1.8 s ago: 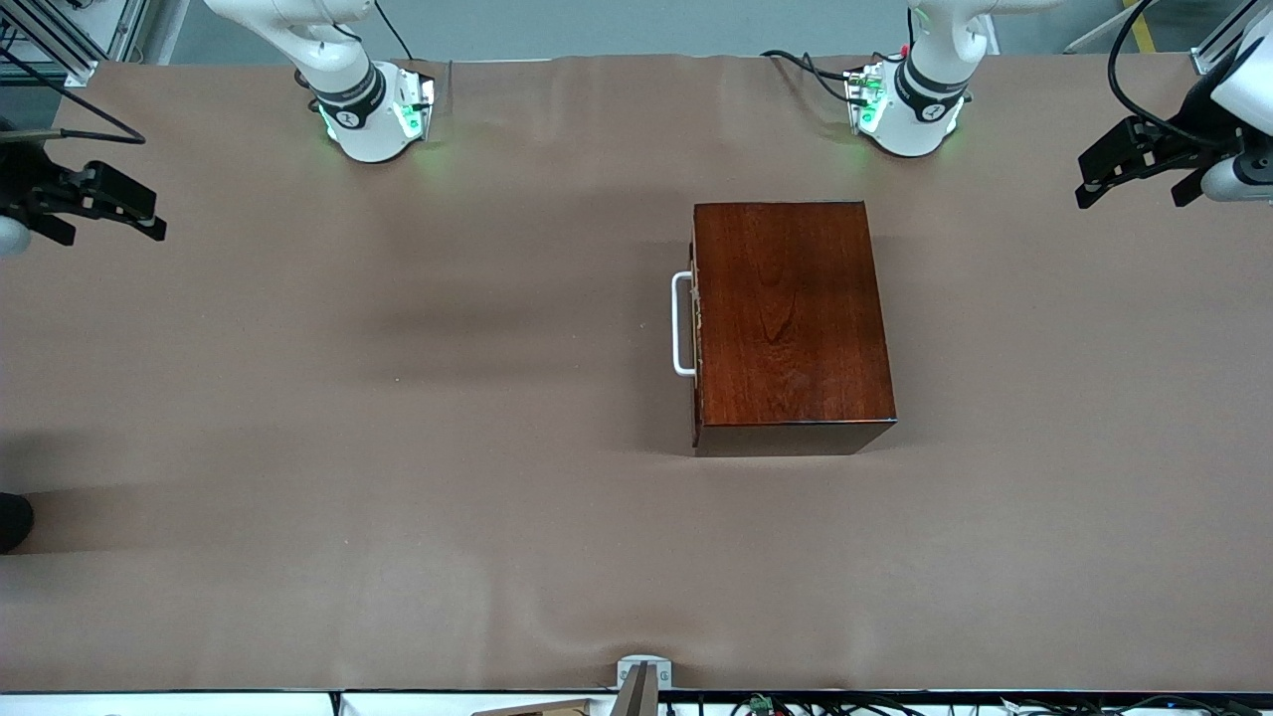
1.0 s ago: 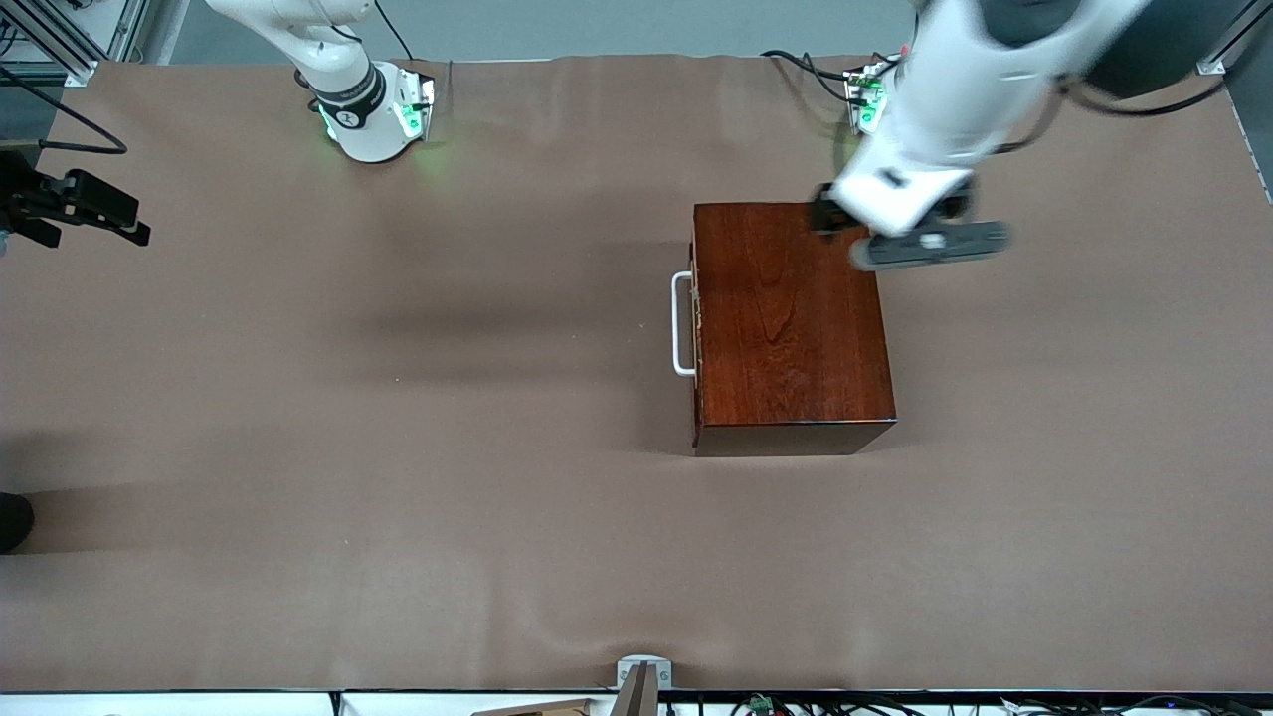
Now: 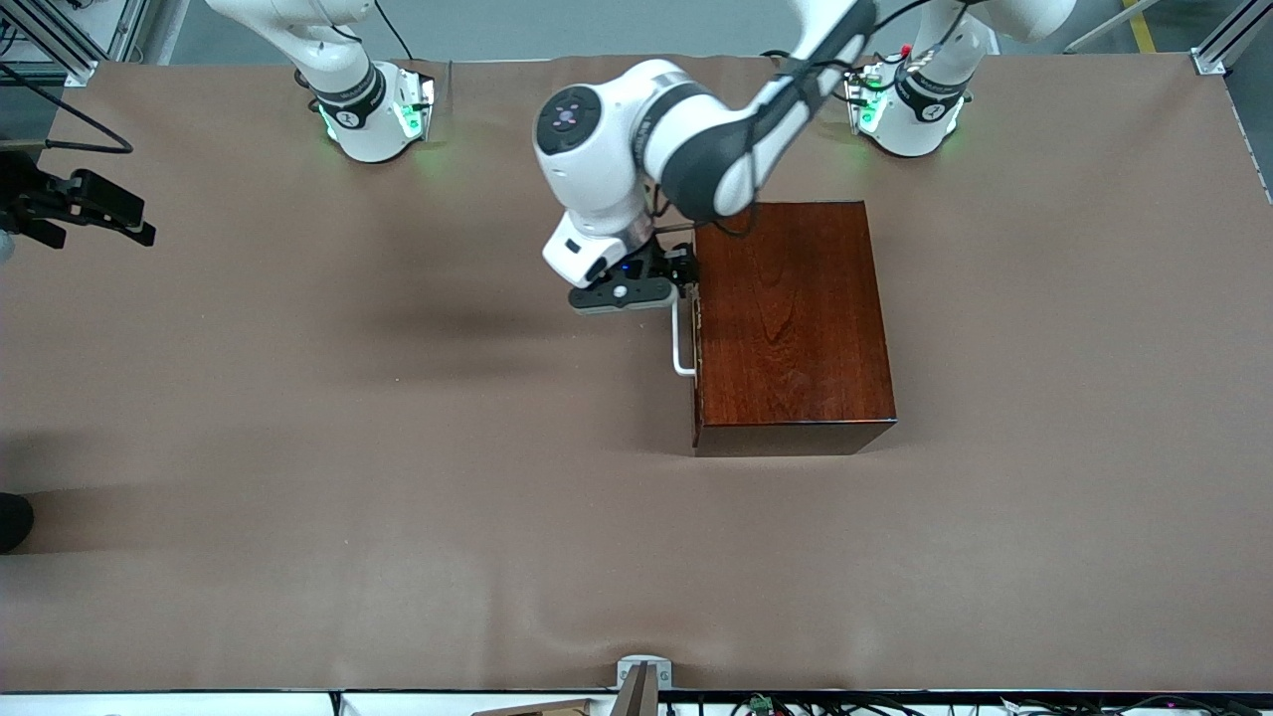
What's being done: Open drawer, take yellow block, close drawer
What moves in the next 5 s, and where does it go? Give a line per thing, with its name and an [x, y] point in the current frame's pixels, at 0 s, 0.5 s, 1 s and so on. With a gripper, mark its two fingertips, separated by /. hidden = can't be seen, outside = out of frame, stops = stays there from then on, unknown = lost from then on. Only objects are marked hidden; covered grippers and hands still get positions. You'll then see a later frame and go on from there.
wooden drawer with white handle: [776, 326] [776, 326] [776, 326] [770, 326] [745, 326] [718, 326] [697, 326] stops
yellow block: hidden hidden hidden hidden hidden [670, 306] [650, 304] stops
robot's left gripper: [619, 299]/[679, 293] [623, 310]/[678, 303] [630, 316]/[682, 310] [619, 323]/[671, 318] [589, 330]/[643, 323] [561, 330]/[616, 323] [537, 330]/[593, 324] [532, 327]/[588, 321] [521, 302]/[581, 296] [618, 264]/[692, 247] [818, 266]/[896, 230]
robot's right gripper: [67, 240]/[149, 238] [68, 241]/[151, 238] [70, 241]/[153, 238] [64, 244]/[146, 241] [67, 245]/[150, 242] [65, 241]/[148, 239] [55, 241]/[137, 240] [51, 243]/[132, 244] [54, 248]/[135, 248] [70, 265]/[147, 266] [111, 278]/[183, 280]

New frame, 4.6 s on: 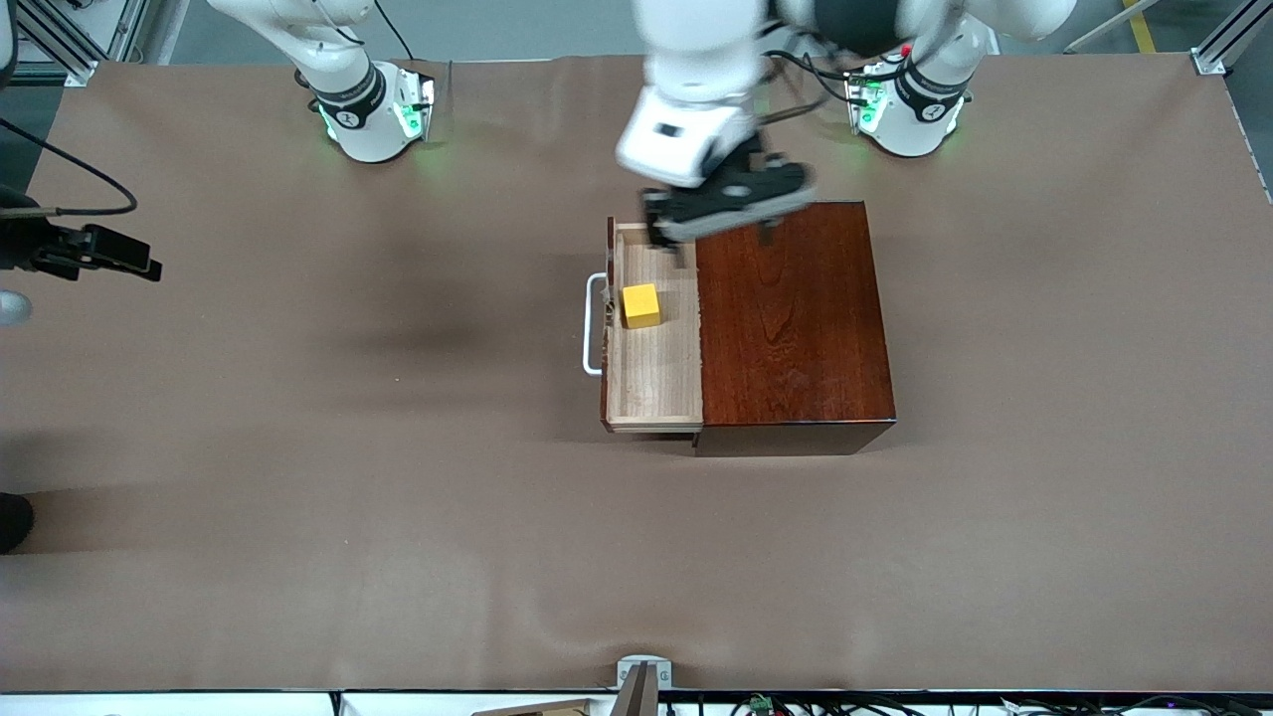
robot's left gripper: [676, 263]/[752, 243] [868, 266]/[948, 228] [993, 260]/[1077, 225] [1057, 260]/[1146, 233] [1105, 243]/[1193, 224] [1097, 247]/[1188, 237] [1094, 243]/[1187, 242] [1088, 243]/[1180, 243] [1072, 242]/[1164, 244] [1064, 242]/[1155, 245] [1053, 241]/[1143, 245]
robot's right gripper: [79, 271]/[155, 272] [125, 278]/[194, 284] [223, 263]/[286, 292] [307, 259]/[361, 301] [416, 252]/[458, 304] [515, 253]/[544, 309] [578, 255]/[600, 311] [618, 257]/[633, 312] [636, 269]/[649, 321] [639, 277]/[649, 320] [643, 289]/[650, 320]

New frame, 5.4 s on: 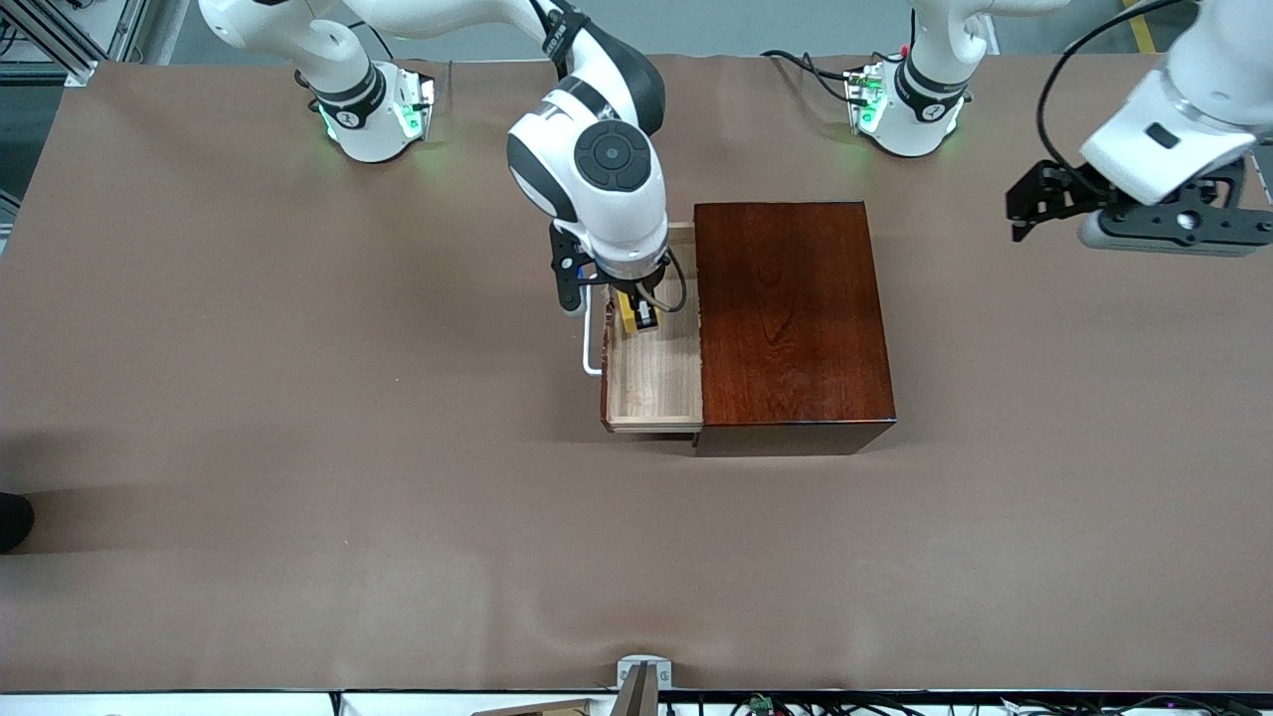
wooden drawer with white handle: [688, 326] [688, 326] [688, 326] [688, 326] [688, 326] [688, 326] [688, 326] [688, 326] [713, 326] [741, 326] [769, 326]
yellow block: [636, 306] [569, 336] [501, 365] [433, 395] [333, 404] [273, 413] [241, 421] [246, 420] [256, 415] [265, 412] [267, 412]
robot's left gripper: [1018, 236]/[1108, 242] [910, 235]/[995, 234] [772, 261]/[846, 248] [646, 286]/[710, 262] [566, 321]/[620, 291] [515, 332]/[565, 305] [520, 349]/[561, 318] [538, 350]/[576, 316] [568, 359]/[603, 321] [597, 362]/[629, 320] [631, 364]/[660, 319]
robot's right gripper: [640, 288]/[647, 321] [603, 318]/[611, 351] [519, 353]/[534, 385] [423, 379]/[443, 409] [311, 390]/[337, 413] [225, 396]/[255, 410] [217, 414]/[250, 420] [229, 412]/[260, 417] [239, 406]/[269, 410] [246, 405]/[276, 409] [236, 404]/[286, 410]

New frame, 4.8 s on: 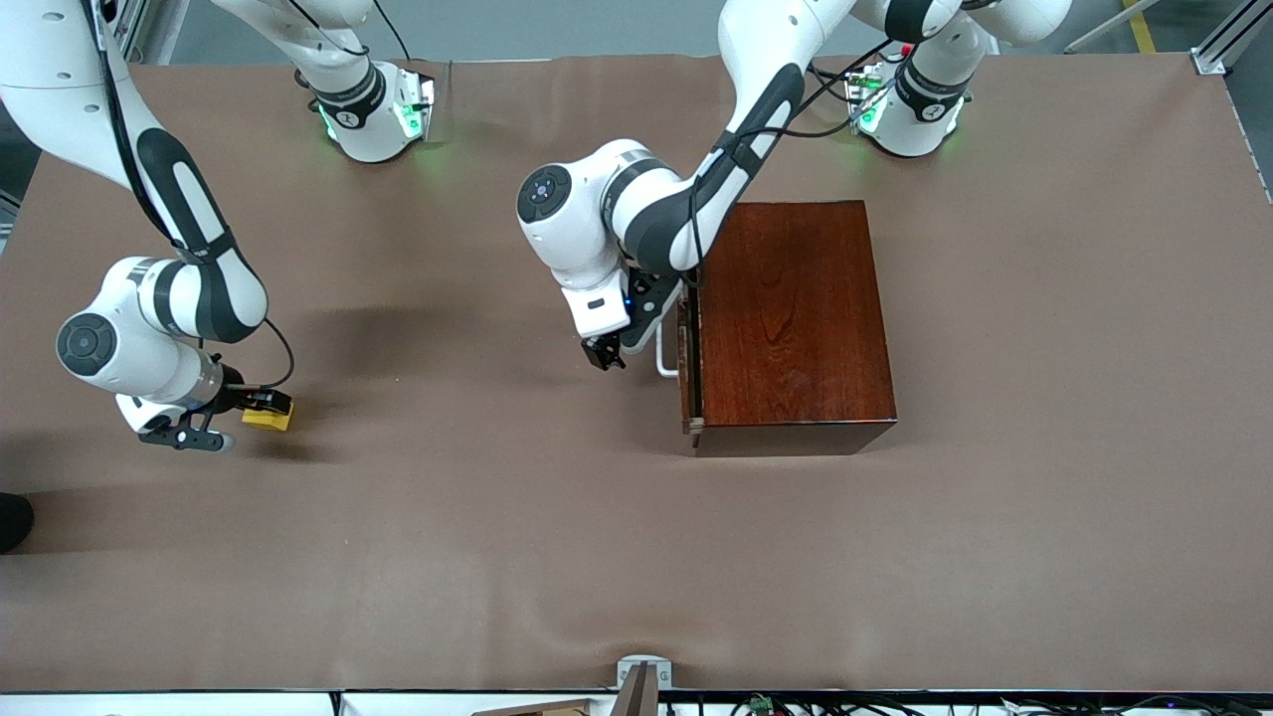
robot's left gripper: [620, 363]/[650, 319] [639, 364]/[668, 318] [624, 367]/[655, 322] [611, 351]/[654, 306] [709, 335]/[767, 291] [804, 317]/[874, 280] [931, 322]/[1009, 296] [1017, 278]/[1104, 266] [1055, 237]/[1145, 235] [1077, 225]/[1167, 223] [1079, 222]/[1170, 221]
robot's right gripper: [244, 404]/[282, 409] [223, 409]/[275, 415] [171, 405]/[231, 411] [128, 360]/[197, 365] [93, 335]/[169, 339] [68, 302]/[147, 306] [56, 270]/[140, 272] [56, 249]/[142, 250] [16, 250]/[96, 242] [20, 244]/[102, 235] [31, 243]/[113, 236]

